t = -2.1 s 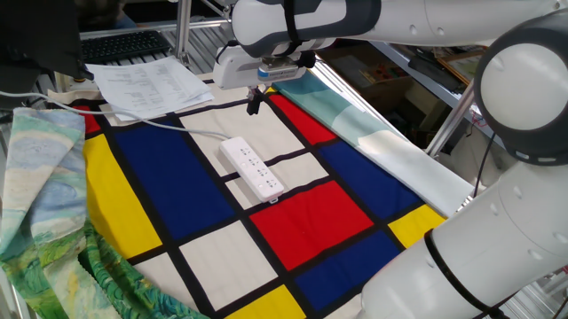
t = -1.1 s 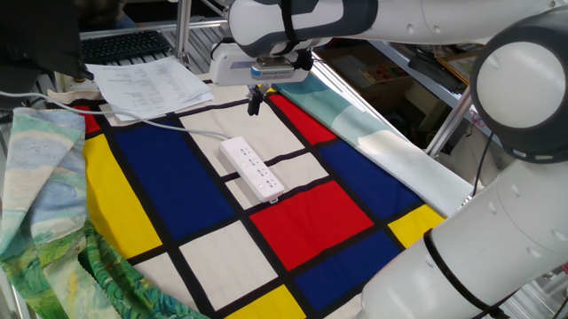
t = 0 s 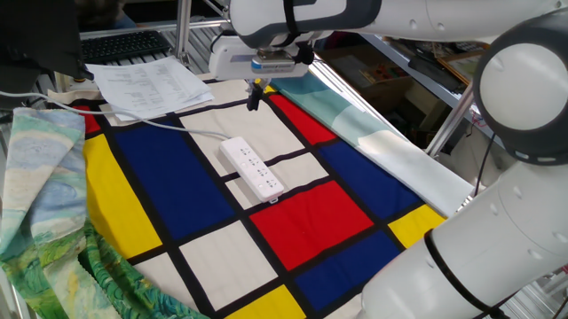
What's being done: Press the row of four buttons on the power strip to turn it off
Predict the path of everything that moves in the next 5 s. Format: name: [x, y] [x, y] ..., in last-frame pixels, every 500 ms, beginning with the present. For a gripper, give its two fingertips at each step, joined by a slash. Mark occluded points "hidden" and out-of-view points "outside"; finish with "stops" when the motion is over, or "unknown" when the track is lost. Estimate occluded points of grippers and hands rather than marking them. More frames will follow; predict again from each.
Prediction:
gripper: [252, 110]/[252, 110] [253, 109]/[253, 109] [252, 110]/[252, 110] [252, 110]/[252, 110] [252, 109]/[252, 109] [252, 109]/[252, 109] [250, 109]/[250, 109] [248, 112]/[248, 112] [247, 113]/[247, 113] [245, 118]/[245, 118] [245, 123]/[245, 123]

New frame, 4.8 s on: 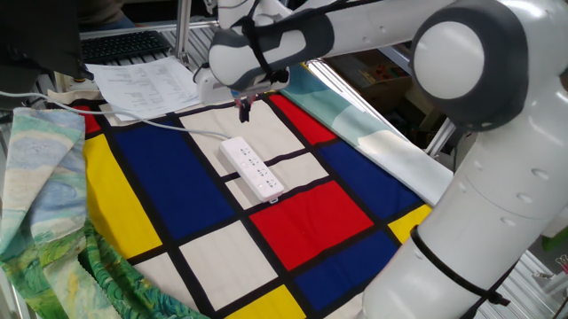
gripper: [245, 120]/[245, 120] [245, 127]/[245, 127] [244, 131]/[244, 131] [243, 135]/[243, 135] [243, 138]/[243, 138] [242, 141]/[242, 141] [242, 145]/[242, 145] [242, 148]/[242, 148] stops

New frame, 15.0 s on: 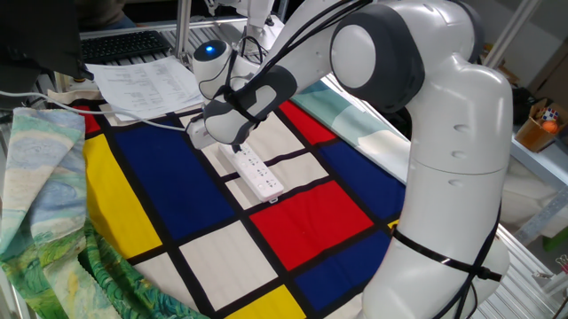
gripper: [238, 151]/[238, 151] [238, 151]/[238, 151] [238, 152]/[238, 152] [237, 153]/[237, 153] [237, 154]/[237, 154] [237, 153]/[237, 153] [240, 152]/[240, 152] [243, 152]/[243, 152] [245, 156]/[245, 156] [246, 159]/[246, 159] [247, 161]/[247, 161]

